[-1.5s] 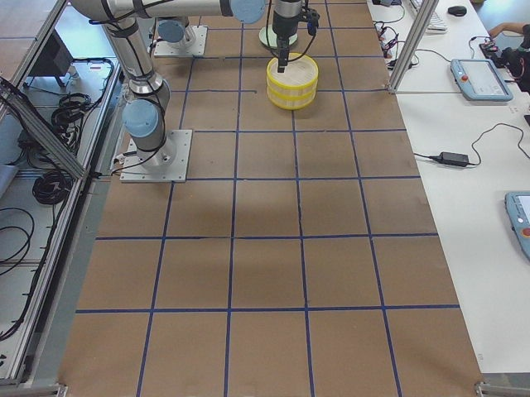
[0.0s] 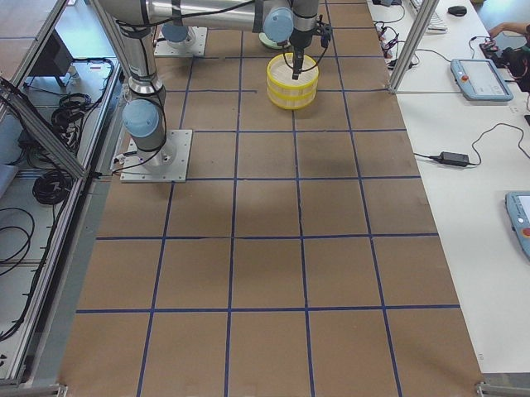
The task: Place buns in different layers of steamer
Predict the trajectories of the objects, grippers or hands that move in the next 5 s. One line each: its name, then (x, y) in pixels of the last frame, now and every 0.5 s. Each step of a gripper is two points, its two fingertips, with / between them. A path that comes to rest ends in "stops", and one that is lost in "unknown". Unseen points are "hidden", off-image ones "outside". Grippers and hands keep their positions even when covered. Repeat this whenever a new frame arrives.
yellow steamer layer: (292, 76) (292, 76) (292, 76) (294, 76) (298, 77) (302, 82) (300, 94) (296, 103) (295, 105) (294, 104) (296, 98)
robot's left gripper: (282, 0)/(280, 9) (285, 18)/(283, 27) (286, 25)/(285, 34) (284, 30)/(283, 38) (286, 29)/(286, 31) (295, 19)/(295, 21) (302, 43)/(302, 44) (302, 71)/(302, 72) (300, 70)/(302, 75) (306, 56)/(306, 66) (306, 35)/(306, 45)
robot's right gripper: (295, 63)/(295, 79) (297, 77)/(297, 92) (295, 82)/(296, 97) (296, 89)/(296, 93) (295, 91)/(295, 92) (300, 97)/(299, 99) (297, 119)/(297, 121) (295, 122)/(295, 124) (294, 122)/(294, 123) (292, 121)/(292, 123) (293, 113)/(292, 115)

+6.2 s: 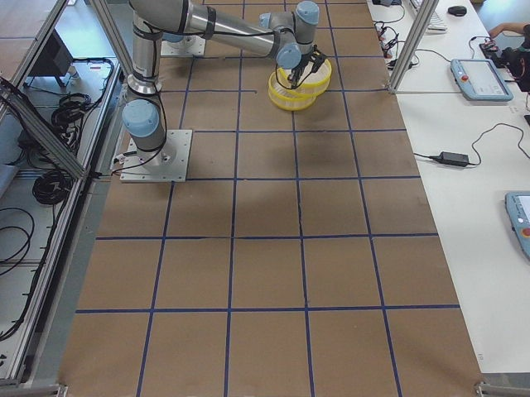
yellow steamer layer: (304, 75) (301, 75) (297, 75) (295, 75) stops
robot's left gripper: outside outside outside outside outside outside outside outside outside (288, 15)/(285, 25) (287, 31)/(283, 42)
robot's right gripper: (294, 87)/(294, 88) (290, 86)/(289, 87) (287, 87)/(286, 89) (284, 88)/(283, 89) (284, 87)/(282, 89) (288, 84)/(282, 92) (298, 72)/(289, 85) (271, 39)/(266, 55) (279, 44)/(279, 61) (282, 48)/(283, 64) (282, 49)/(283, 66)

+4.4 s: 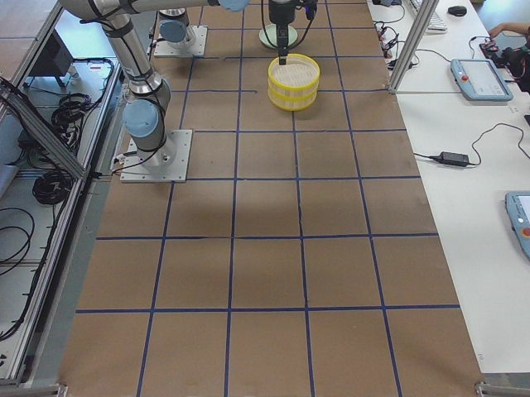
robot's left gripper: (288, 10)/(285, 20) (286, 29)/(283, 40) (286, 38)/(283, 46) (288, 39)/(287, 40) (292, 29)/(292, 29) (302, 25)/(302, 26) (305, 47)/(305, 48) (304, 57)/(306, 61) (308, 38)/(308, 46) (295, 1)/(294, 10) outside/(284, 3)

